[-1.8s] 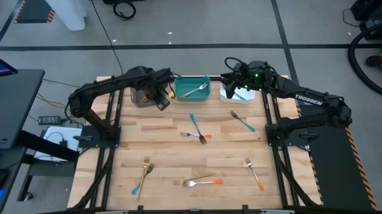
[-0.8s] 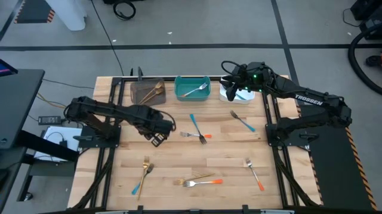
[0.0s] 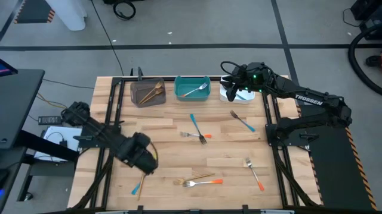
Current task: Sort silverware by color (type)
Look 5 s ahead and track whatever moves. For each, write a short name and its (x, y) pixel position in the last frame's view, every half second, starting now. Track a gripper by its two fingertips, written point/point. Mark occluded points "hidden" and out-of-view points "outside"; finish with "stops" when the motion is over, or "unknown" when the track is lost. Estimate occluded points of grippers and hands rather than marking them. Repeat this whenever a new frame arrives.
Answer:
robot's left gripper: (136, 154)/(139, 156) (132, 171)/(136, 173) (133, 185)/(136, 188) (138, 194)/(141, 197) (139, 197)/(142, 199) (133, 194)/(137, 196) (138, 189)/(141, 190) (158, 177)/(161, 179) (179, 153)/(181, 155) (192, 133)/(194, 135) (193, 129)/(195, 132)
robot's right gripper: (220, 82)/(222, 79) (222, 86)/(224, 83) (222, 100)/(224, 98) (221, 120)/(223, 117) (224, 131)/(226, 128) (225, 137)/(227, 134) (221, 136)/(223, 134) (221, 142)/(222, 139) (227, 130)/(229, 126) (236, 123)/(239, 120) (239, 119)/(242, 116)

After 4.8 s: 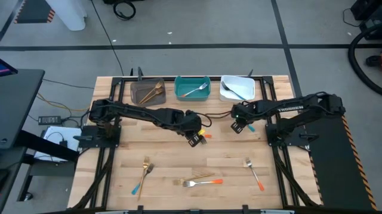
dark fork with blue handle: (243, 121) (243, 121) (243, 121) (237, 113) (226, 94) (230, 83) (234, 89) (236, 90) stops
robot's left gripper: (193, 130)/(195, 133) (193, 127)/(195, 130) (192, 123)/(193, 125) (189, 115)/(191, 118) (191, 97)/(193, 99) (192, 80)/(194, 82) (186, 71)/(188, 73) (185, 72)/(187, 74) (192, 90)/(193, 93) (196, 118)/(197, 121) (194, 143)/(194, 147)
robot's right gripper: (238, 122)/(241, 119) (238, 120)/(241, 117) (240, 121)/(241, 120) (234, 121)/(234, 121) (218, 90)/(218, 90) (225, 79)/(225, 79) (231, 87)/(232, 86) (233, 81)/(234, 79) (235, 66)/(237, 64) (235, 68)/(237, 66) (228, 84)/(230, 83)

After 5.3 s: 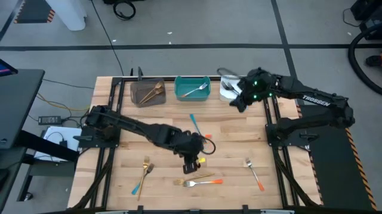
large silver fork with orange handle: (203, 182) (203, 182) (203, 182) (203, 182) (203, 182) (204, 181) (203, 180) (202, 148) (201, 116) (198, 91) (192, 81)
robot's left gripper: (198, 155)/(198, 159) (199, 177)/(199, 180) (200, 177)/(200, 181) (199, 181)/(200, 185) (199, 181)/(200, 185) (199, 184)/(200, 185) (199, 181)/(199, 181) (203, 151)/(203, 151) (202, 114)/(202, 114) (197, 91)/(197, 91) (189, 81)/(190, 81)
robot's right gripper: (229, 105)/(230, 104) (231, 123)/(232, 121) (231, 127)/(233, 125) (231, 126)/(233, 124) (232, 126)/(233, 124) (232, 125)/(233, 123) (232, 125)/(234, 123) (234, 116)/(236, 114) (231, 91)/(234, 90) (234, 73)/(236, 71) (236, 70)/(239, 69)

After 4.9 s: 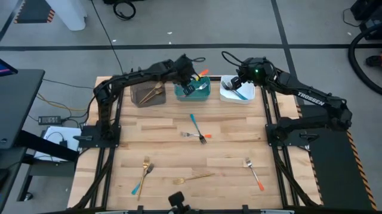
large silver fork with orange handle: (192, 80) (193, 82) (194, 84) (194, 86) (194, 87) stops
robot's left gripper: (190, 81)/(190, 81) (192, 82)/(192, 83) (193, 86)/(193, 86) (194, 87)/(195, 88) (194, 85)/(195, 87) (172, 94)/(173, 96) (167, 119)/(169, 121) (157, 143)/(160, 144) (141, 169)/(144, 170) (141, 173)/(144, 173) (144, 171)/(146, 171)
robot's right gripper: (236, 70)/(239, 69) (237, 70)/(239, 68) (238, 69)/(240, 67) (237, 68)/(240, 66) (237, 67)/(240, 66) (238, 69)/(241, 68) (235, 75)/(237, 73) (235, 85)/(237, 84) (229, 104)/(230, 102) (226, 116)/(228, 114) (226, 119)/(228, 117)

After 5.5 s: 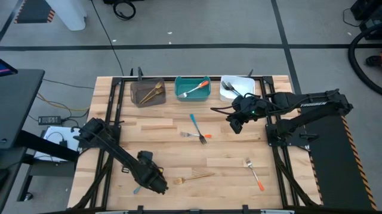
gold fork: hidden hidden (146, 86) (148, 85) (149, 87) (150, 91) stops
silver fork with orange handle: (255, 174) (255, 174) (255, 174) (255, 174) (255, 174) (255, 174) (255, 174) (255, 174) (255, 174) (249, 161) (241, 139)
robot's left gripper: (142, 168)/(142, 168) (154, 132)/(154, 132) (149, 84)/(149, 84) (155, 76)/(155, 76) (156, 84)/(156, 84) (155, 84)/(156, 86) (166, 77)/(168, 80) (178, 82)/(180, 84) (179, 88)/(180, 91) (179, 88)/(180, 91) (178, 84)/(180, 87)
robot's right gripper: (226, 120)/(228, 118) (225, 121)/(226, 119) (224, 106)/(226, 104) (222, 99)/(224, 97) (228, 110)/(231, 109) (237, 134)/(239, 134) (248, 164)/(251, 163) (252, 178)/(255, 176) (254, 174)/(257, 173) (253, 171)/(253, 171) (242, 143)/(242, 143)

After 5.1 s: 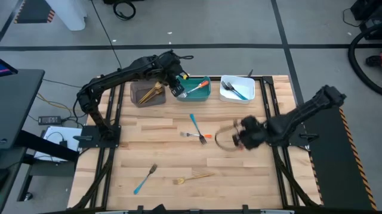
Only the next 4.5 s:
silver fork with orange handle: (239, 135) (222, 88) (209, 67) (203, 66) (204, 70) (208, 79) (204, 88) (197, 93) stops
robot's left gripper: (178, 83)/(180, 85) (191, 74)/(192, 77) (198, 68)/(199, 70) (198, 68)/(199, 71) (188, 71)/(189, 71) (188, 84)/(188, 85) (190, 89)/(190, 90) (179, 92)/(180, 94) (172, 90)/(173, 92) (170, 91)/(171, 93)
robot's right gripper: (238, 135)/(238, 135) (223, 80)/(223, 80) (210, 64)/(210, 64) (200, 62)/(200, 62) (198, 69)/(199, 69) (204, 72)/(206, 72) (205, 77)/(207, 77) (201, 92)/(203, 91) (197, 117)/(199, 116) (197, 128)/(199, 127)

